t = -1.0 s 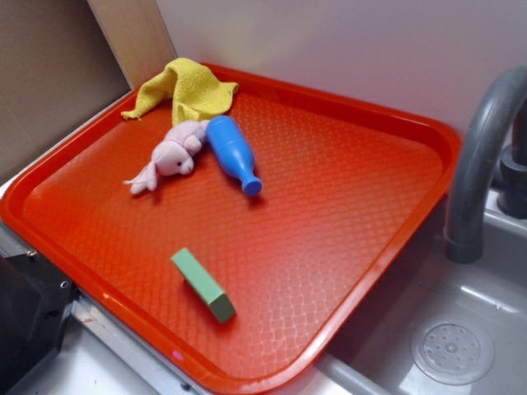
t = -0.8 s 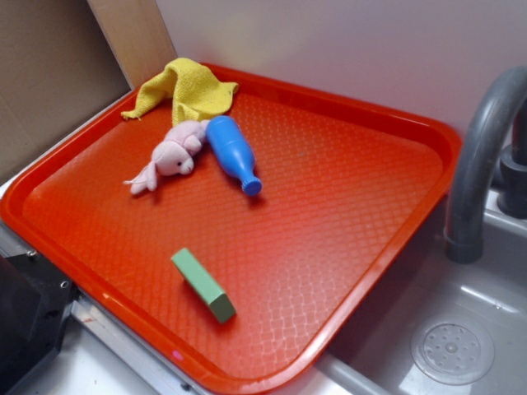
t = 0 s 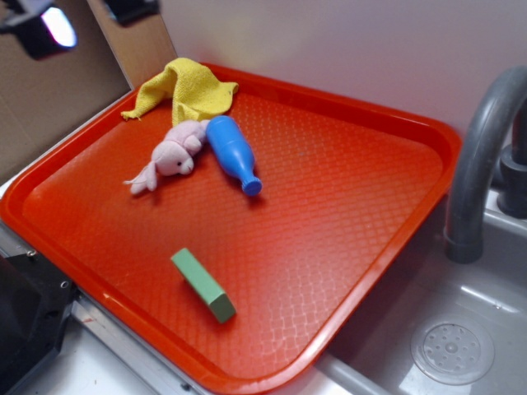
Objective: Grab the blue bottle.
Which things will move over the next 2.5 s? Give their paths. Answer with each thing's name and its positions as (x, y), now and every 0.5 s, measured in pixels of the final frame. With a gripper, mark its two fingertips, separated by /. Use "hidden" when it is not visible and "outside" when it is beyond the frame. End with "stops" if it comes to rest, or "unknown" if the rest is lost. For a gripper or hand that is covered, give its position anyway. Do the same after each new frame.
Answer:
blue plastic bottle: (233, 152) (233, 152) (233, 152) (238, 147) (224, 130) (179, 76)
robot's right gripper: (73, 47)/(138, 23) (179, 109)/(243, 83) (214, 155)/(273, 137) (232, 168)/(278, 156) (220, 139)/(268, 138) (174, 70)/(219, 67)

